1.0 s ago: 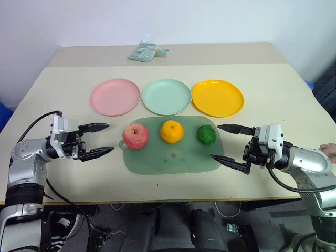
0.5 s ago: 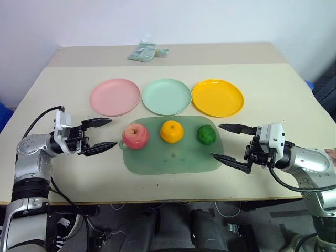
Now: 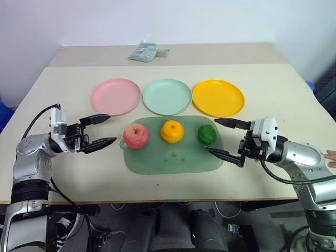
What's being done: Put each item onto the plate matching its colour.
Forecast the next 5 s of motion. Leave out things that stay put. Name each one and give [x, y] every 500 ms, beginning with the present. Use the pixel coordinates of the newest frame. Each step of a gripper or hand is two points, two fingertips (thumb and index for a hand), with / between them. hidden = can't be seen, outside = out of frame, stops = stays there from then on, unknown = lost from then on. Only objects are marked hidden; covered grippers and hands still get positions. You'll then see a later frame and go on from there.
red apple: [135, 136] [135, 136] [139, 135] [135, 122] [113, 92] [112, 94] [112, 96] [111, 98] stops
left gripper: [111, 116]/[117, 138] [131, 122]/[139, 141] [139, 122]/[146, 141] [131, 110]/[143, 124] [106, 84]/[121, 87] [119, 92]/[132, 102] [133, 101]/[143, 117] [147, 109]/[152, 131] [136, 119]/[141, 141] [135, 119]/[138, 142] [133, 121]/[136, 144]
right gripper: [214, 120]/[204, 147] [213, 119]/[203, 145] [209, 111]/[198, 141] [208, 112]/[197, 141] [206, 91]/[191, 116] [203, 94]/[188, 119] [200, 97]/[186, 121] [197, 101]/[184, 124] [177, 100]/[164, 124] [173, 109]/[161, 129] [173, 117]/[162, 137]

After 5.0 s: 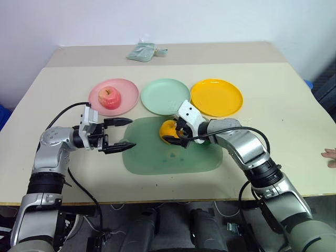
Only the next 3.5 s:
red apple: [109, 98] [108, 98] [106, 99] [105, 99] [109, 98] [107, 98] [104, 99] [102, 99]
orange: [171, 131] [184, 122] [201, 111] [218, 100] [222, 101] [221, 100] [218, 100] [217, 99]
green lime: [207, 134] [205, 134] [204, 134] [202, 133] [205, 134] [192, 124] [170, 108] [156, 103]
left gripper: [133, 121]/[136, 144] [135, 118]/[140, 141] [139, 114]/[144, 137] [142, 110]/[148, 132] [142, 112]/[147, 134] [138, 111]/[145, 133] [133, 109]/[141, 130] [130, 108]/[140, 128]
right gripper: [173, 117]/[162, 137] [185, 112]/[173, 131] [199, 104]/[187, 122] [214, 96]/[200, 113] [208, 119]/[200, 137] [195, 116]/[187, 129] [175, 101]/[166, 110] [174, 84]/[160, 90]
human hand: [328, 165]/[321, 154] [328, 164]/[322, 153] [328, 163]/[323, 151] [329, 161]/[325, 150] [328, 165]/[322, 154] [326, 164]/[319, 153] [323, 162]/[316, 150] [321, 160]/[314, 149]

